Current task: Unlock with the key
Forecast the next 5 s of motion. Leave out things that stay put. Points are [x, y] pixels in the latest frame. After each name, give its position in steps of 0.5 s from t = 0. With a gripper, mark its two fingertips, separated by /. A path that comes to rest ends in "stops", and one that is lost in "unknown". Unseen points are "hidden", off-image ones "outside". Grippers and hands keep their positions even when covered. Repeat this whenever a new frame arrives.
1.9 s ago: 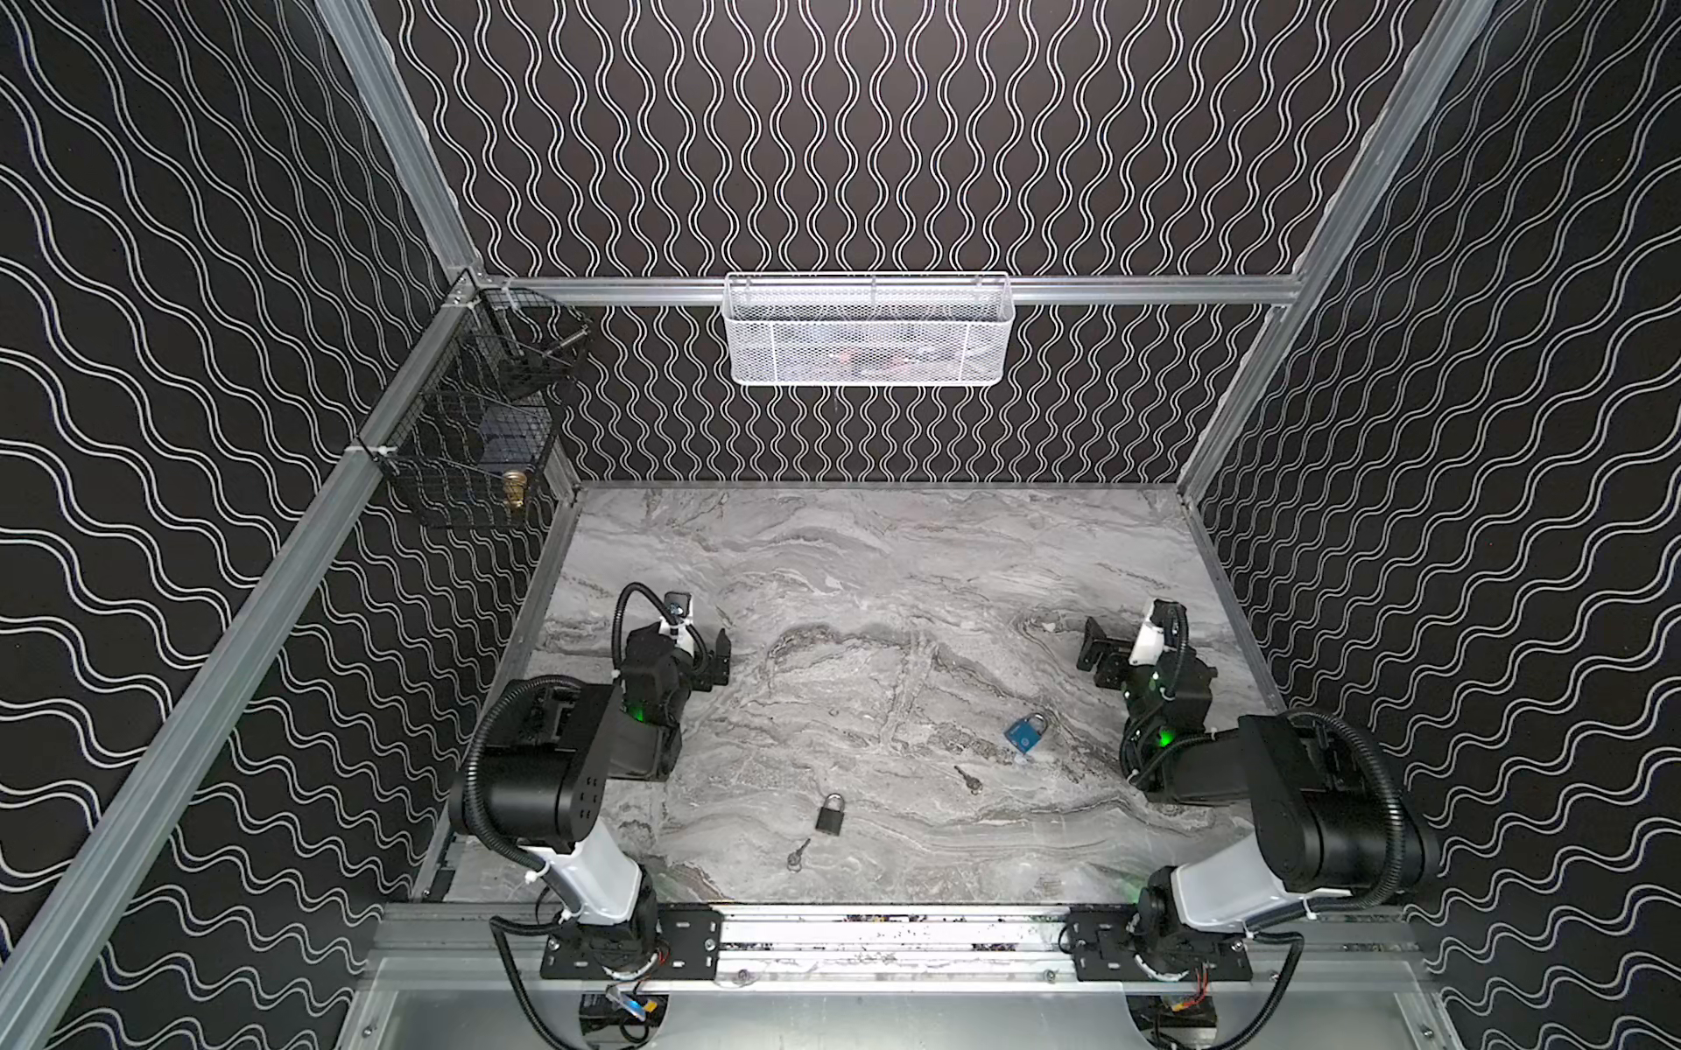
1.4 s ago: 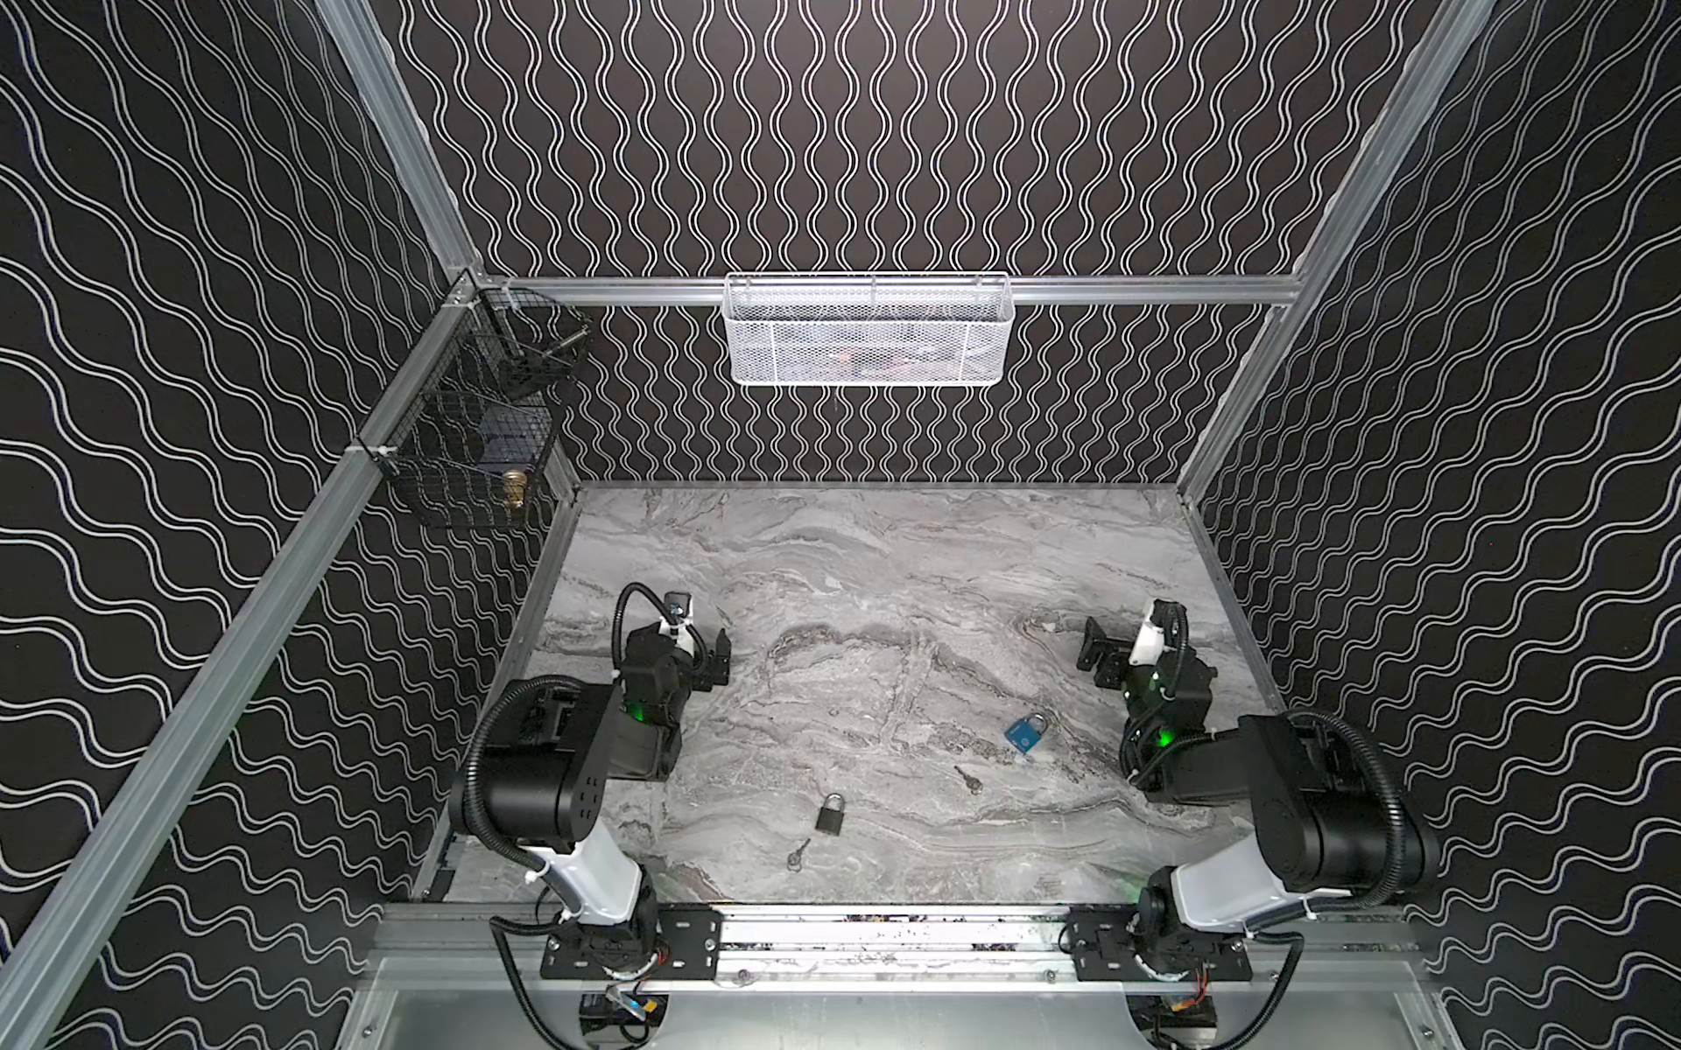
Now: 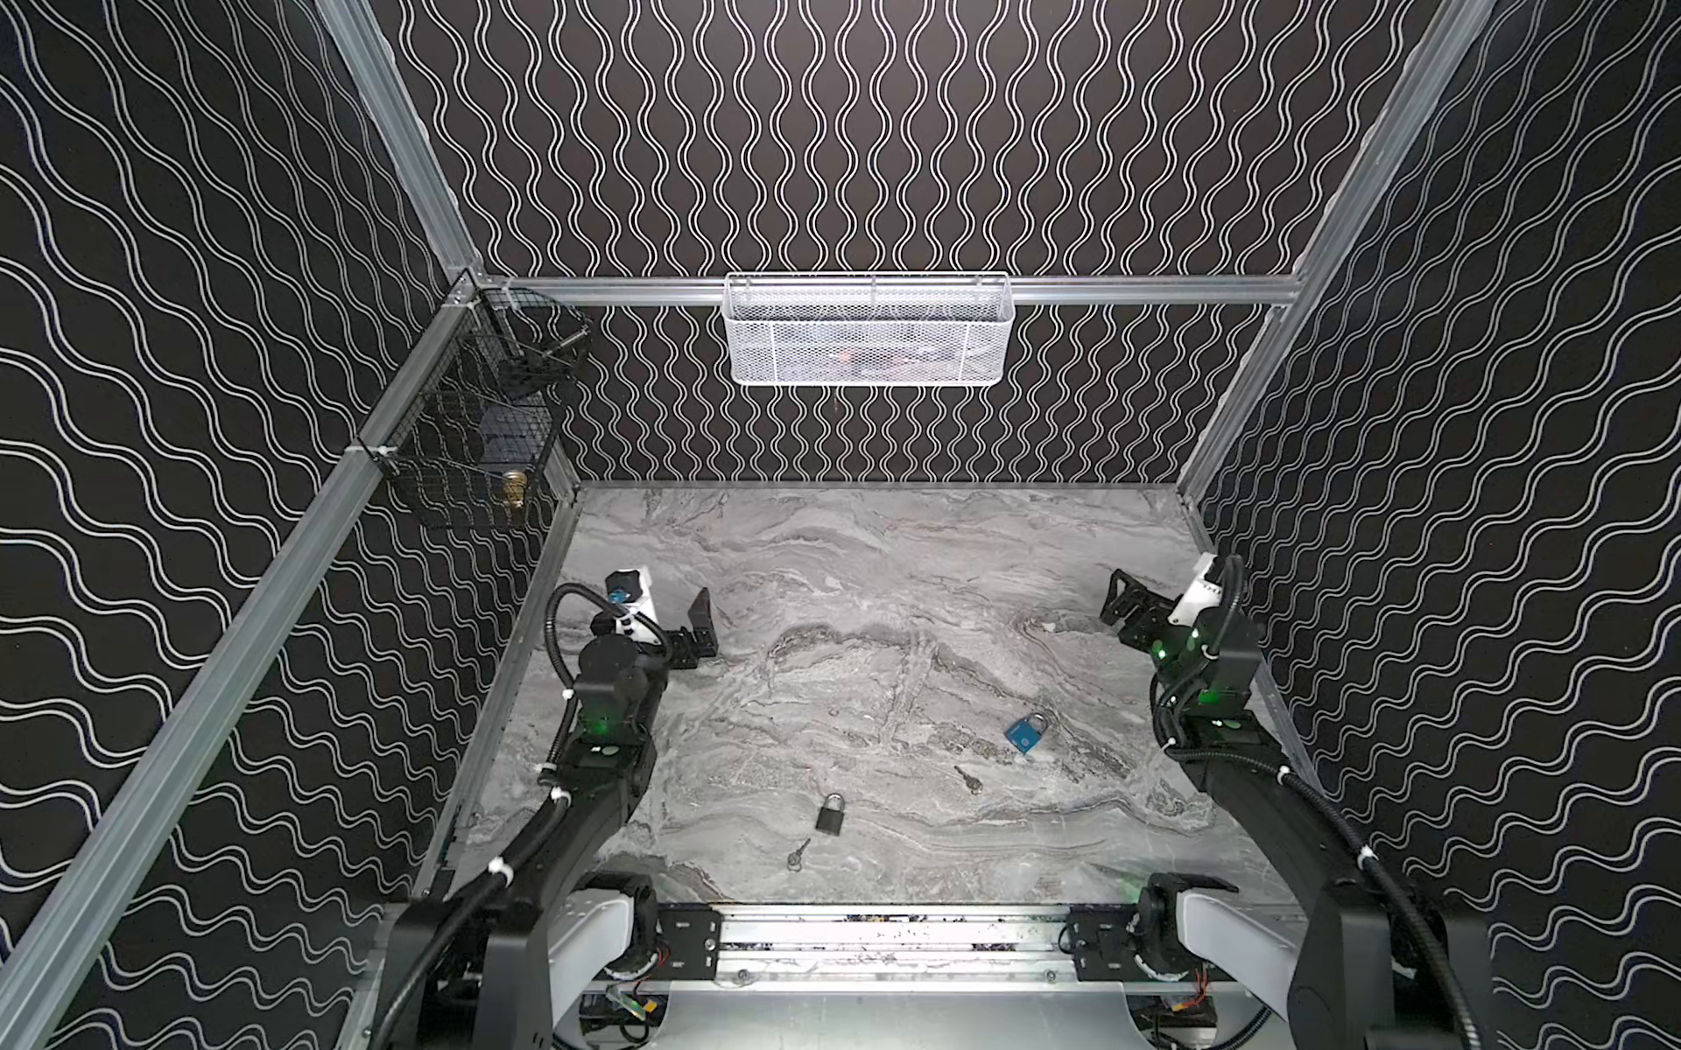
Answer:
robot's left gripper: [638, 596]/[704, 592] [653, 631]/[702, 604] [734, 671]/[783, 653] [812, 729]/[867, 731] [851, 757]/[911, 766] [841, 754]/[901, 759] [837, 755]/[897, 759] [837, 757]/[898, 761] [838, 758]/[899, 763] [841, 756]/[901, 758] [854, 720]/[914, 724]
robot's right gripper: [1117, 574]/[1176, 596] [1090, 605]/[1137, 637] [1003, 663]/[1059, 682] [977, 732]/[1032, 740] [975, 776]/[1015, 785] [969, 779]/[997, 788] [969, 782]/[989, 789] [972, 786]/[987, 791] [975, 786]/[980, 788] [975, 784]/[975, 784] [958, 752]/[958, 752]

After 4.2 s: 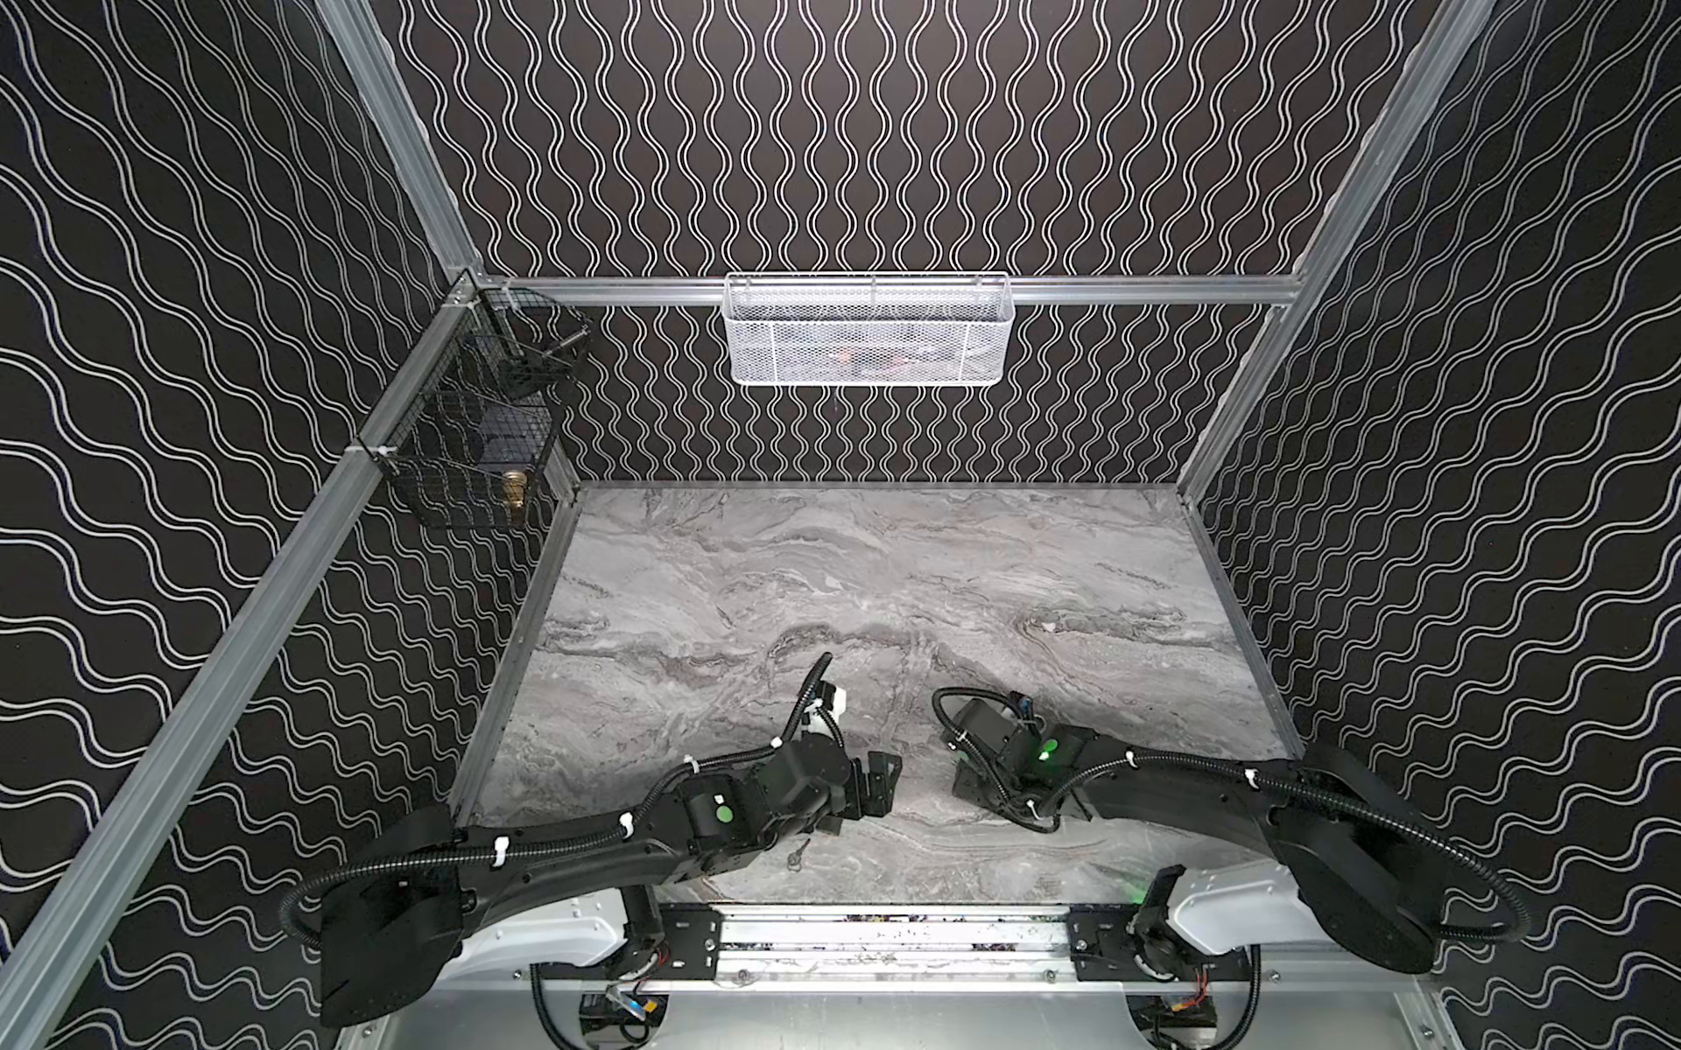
small silver key: hidden hidden [927, 732] [917, 729] [905, 725] [901, 720] [895, 709] [903, 688] [920, 673] stops
robot's left gripper: [839, 758]/[900, 763] [844, 750]/[902, 750] [854, 702]/[912, 708] [878, 685]/[912, 689] [892, 684]/[912, 686] [903, 684]/[908, 685] [903, 681]/[904, 681] [892, 650]/[893, 650] [910, 638]/[910, 638] [926, 632]/[927, 632] [930, 636]/[930, 636]
robot's right gripper: [974, 784]/[976, 785] [971, 775]/[972, 775] [944, 738]/[944, 738] [922, 735]/[922, 735] [908, 727]/[908, 727] [903, 721]/[904, 721] [902, 716]/[903, 717] [903, 692]/[930, 694] [927, 688]/[939, 680] [916, 682]/[919, 671] [914, 677]/[915, 671]

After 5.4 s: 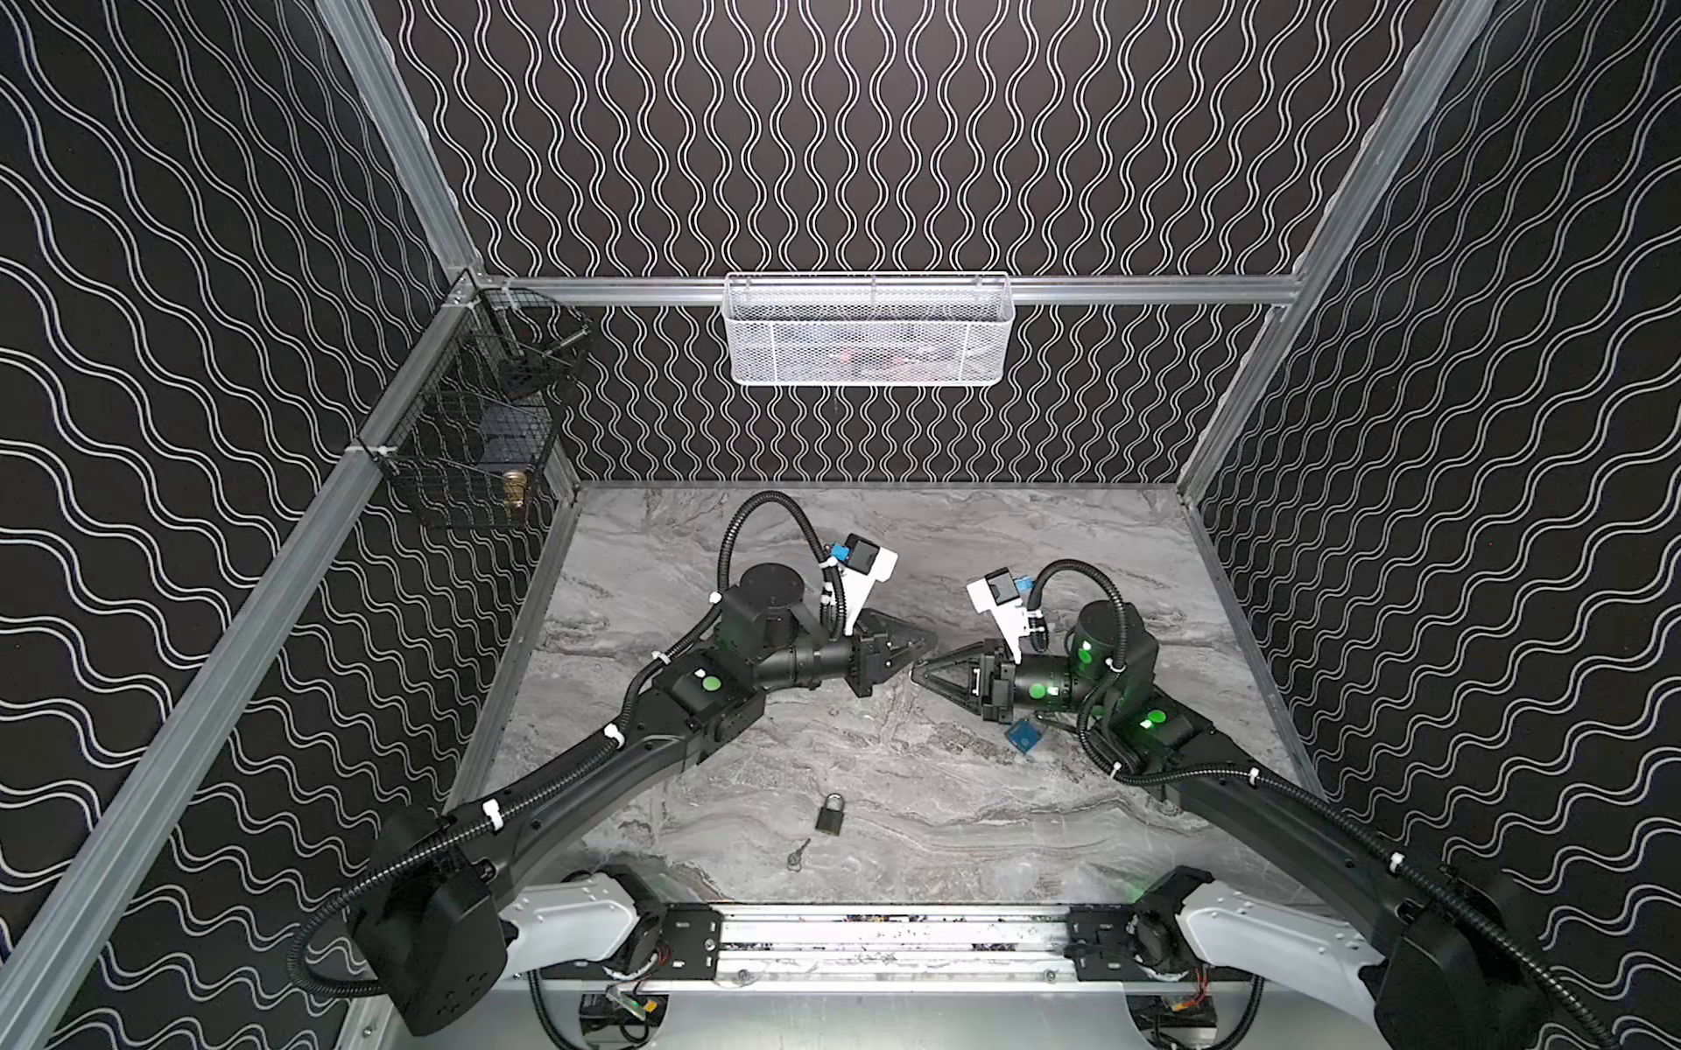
small silver key: [911, 667] [911, 664] [938, 654] [1000, 643] [1053, 642] [1074, 635] hidden hidden [1059, 648] [1038, 659] [1027, 665]
robot's left gripper: [933, 637]/[933, 637] [935, 634]/[936, 635] [916, 613]/[940, 627] [918, 649]/[959, 665] [978, 711]/[1023, 740] [1009, 716]/[1050, 750] [1011, 727]/[1044, 754] [1019, 727]/[1040, 743] [950, 735]/[972, 747] [903, 734]/[926, 742] [905, 732]/[934, 740]
robot's right gripper: [913, 674]/[913, 670] [913, 671]/[914, 670] [930, 661]/[930, 661] [996, 659]/[997, 659] [1060, 647]/[1060, 648] [1078, 638]/[1079, 639] [1084, 640]/[1085, 640] [1082, 642]/[1083, 642] [1071, 650]/[1072, 651] [1029, 665]/[1030, 666] [1029, 672]/[1030, 673]

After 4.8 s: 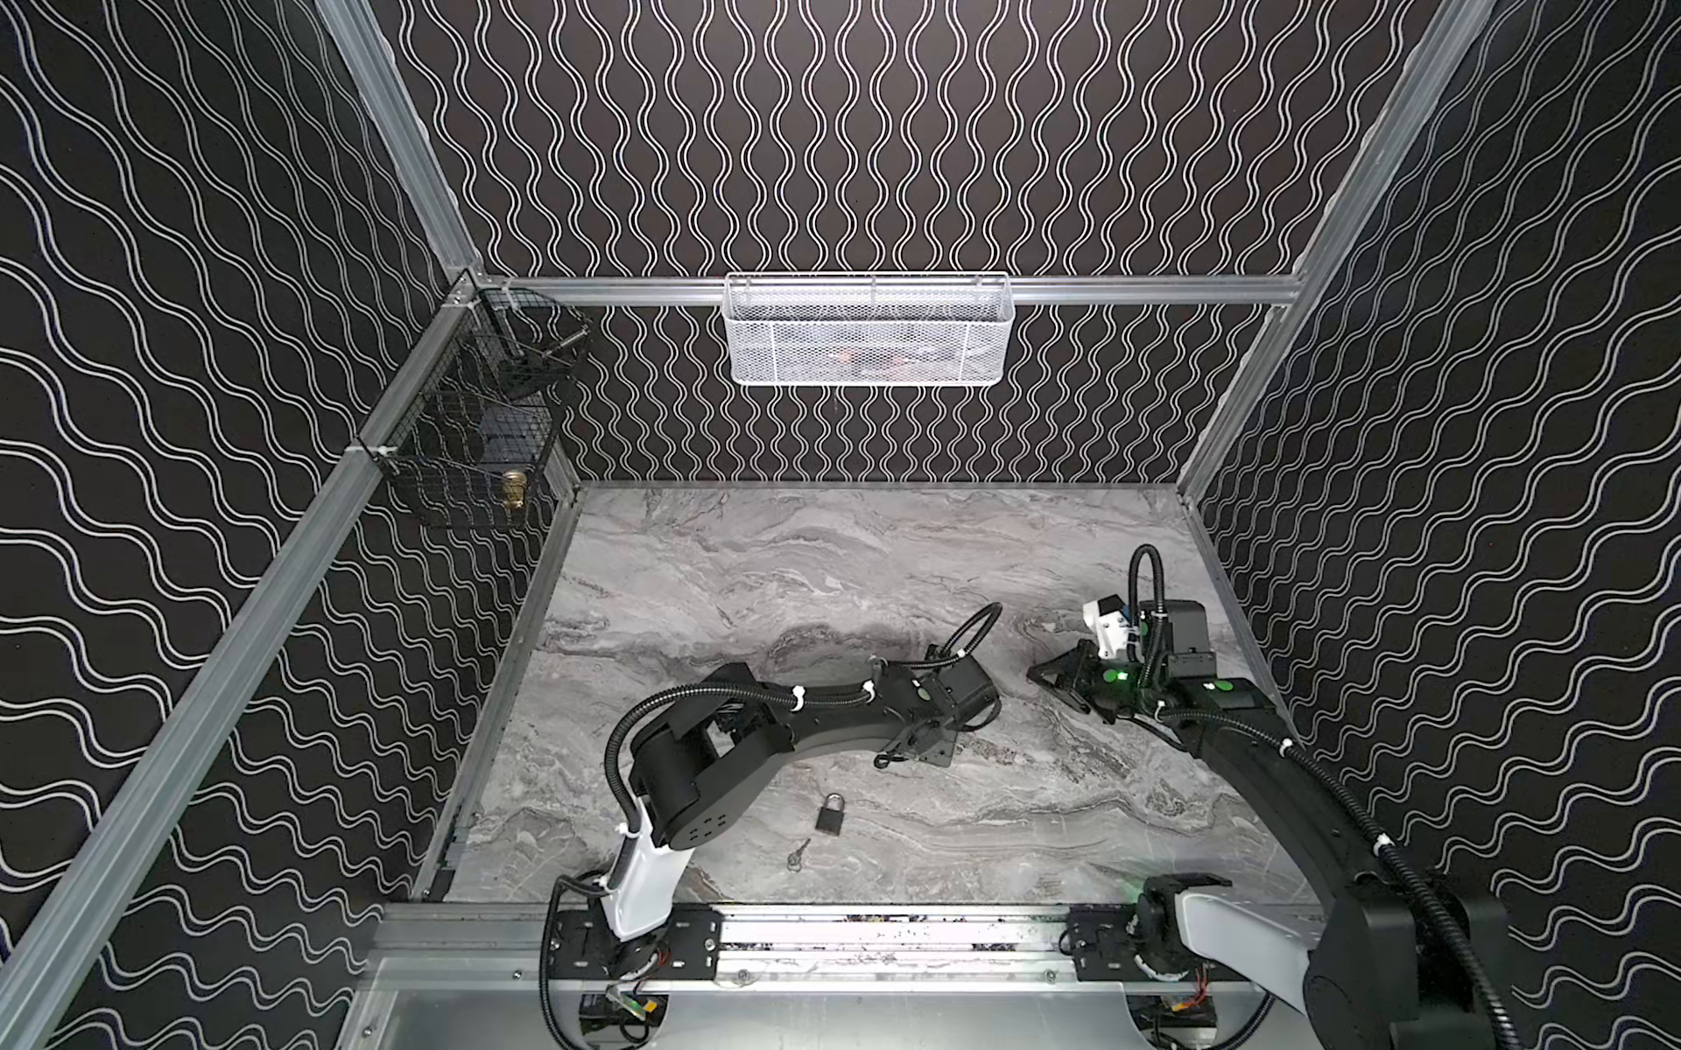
small silver key: [1027, 664] [1027, 667] [1027, 669] [1025, 674] [989, 690] [946, 710] [910, 718] [896, 711] hidden hidden hidden
robot's left gripper: [905, 733]/[931, 741] [906, 734]/[935, 742] [909, 737]/[935, 745] [910, 734]/[934, 740] [896, 700]/[921, 702] [888, 663]/[914, 659] [882, 658]/[907, 653] stops
robot's right gripper: [1028, 671]/[1029, 672] [1029, 673]/[1030, 674] [1029, 676]/[1029, 677] [1027, 680]/[1028, 680] [999, 712]/[1000, 712] [947, 738]/[947, 739] [907, 728]/[907, 728] [891, 713]/[891, 713] [888, 706]/[889, 707] stops

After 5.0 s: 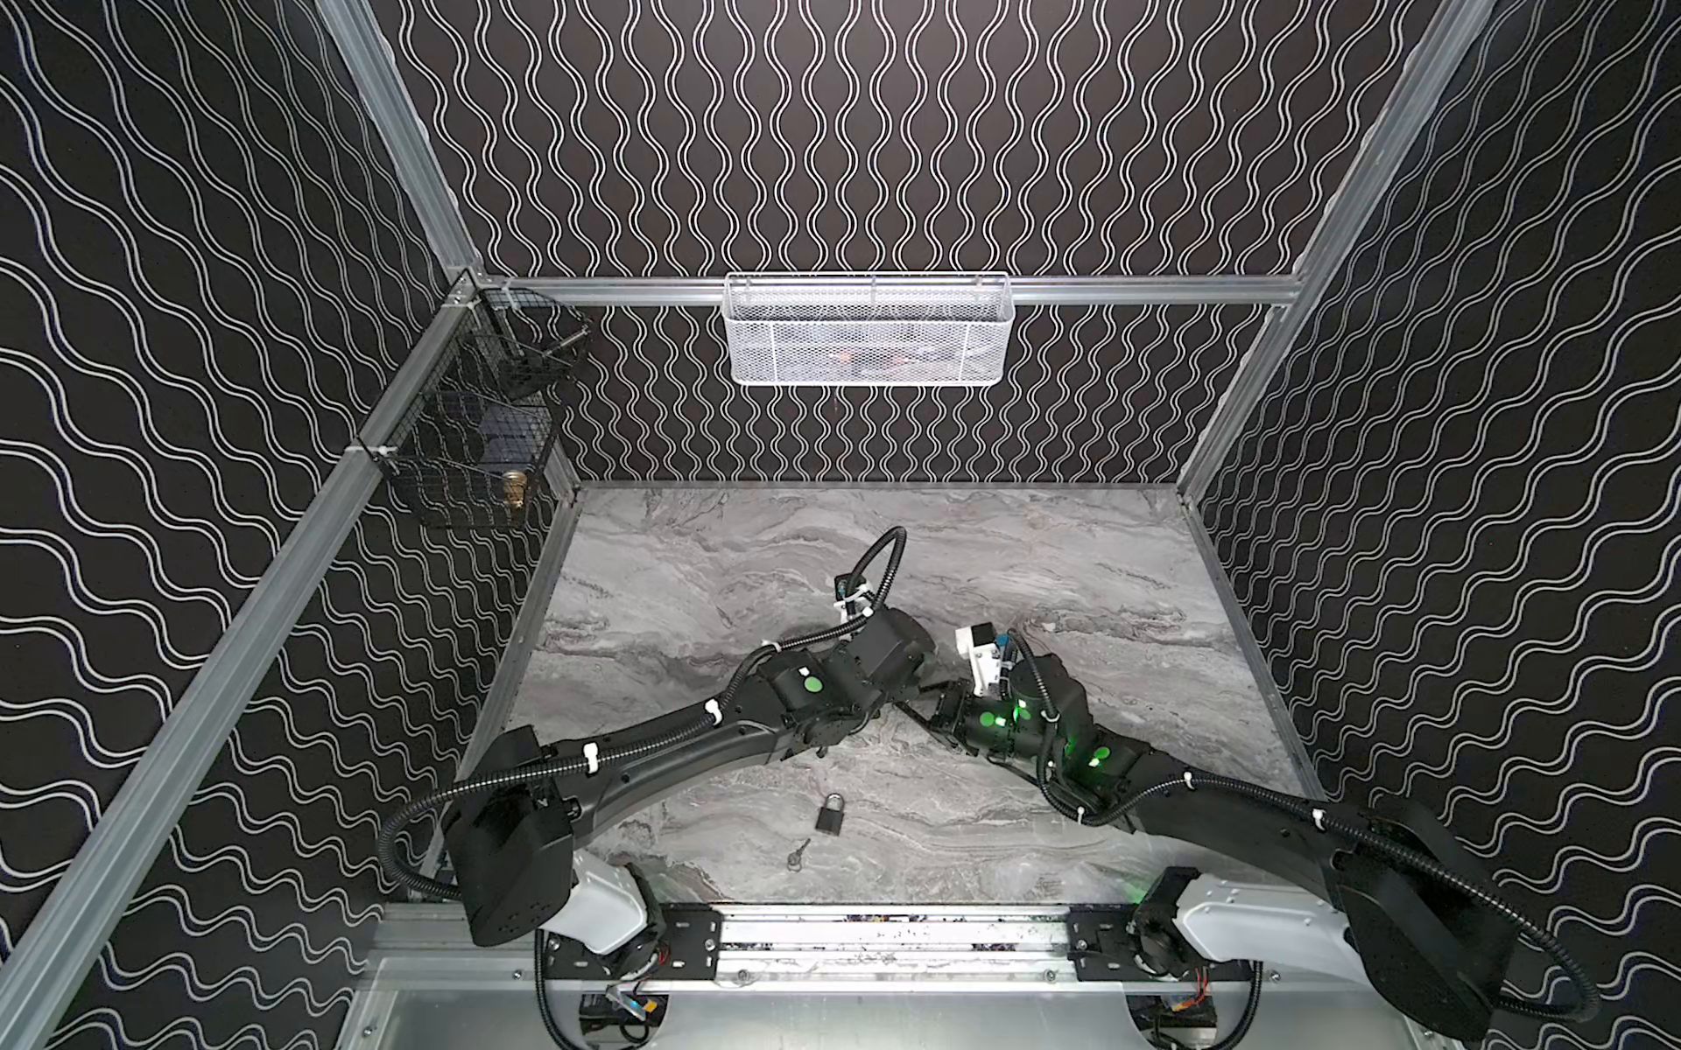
robot's left gripper: [875, 657]/[901, 651] [870, 663]/[894, 655] [871, 664]/[893, 653] [865, 664]/[886, 651] [858, 674]/[876, 658] [863, 671]/[881, 654] [872, 671]/[889, 655] [850, 670]/[869, 655] stops
robot's right gripper: [896, 696]/[896, 697] [891, 699]/[891, 699] [888, 692]/[889, 692] [886, 691]/[887, 692] [879, 699]/[880, 700] [882, 686]/[883, 686] [886, 681]/[887, 681] [880, 682]/[892, 680] [871, 689]/[884, 689] stops

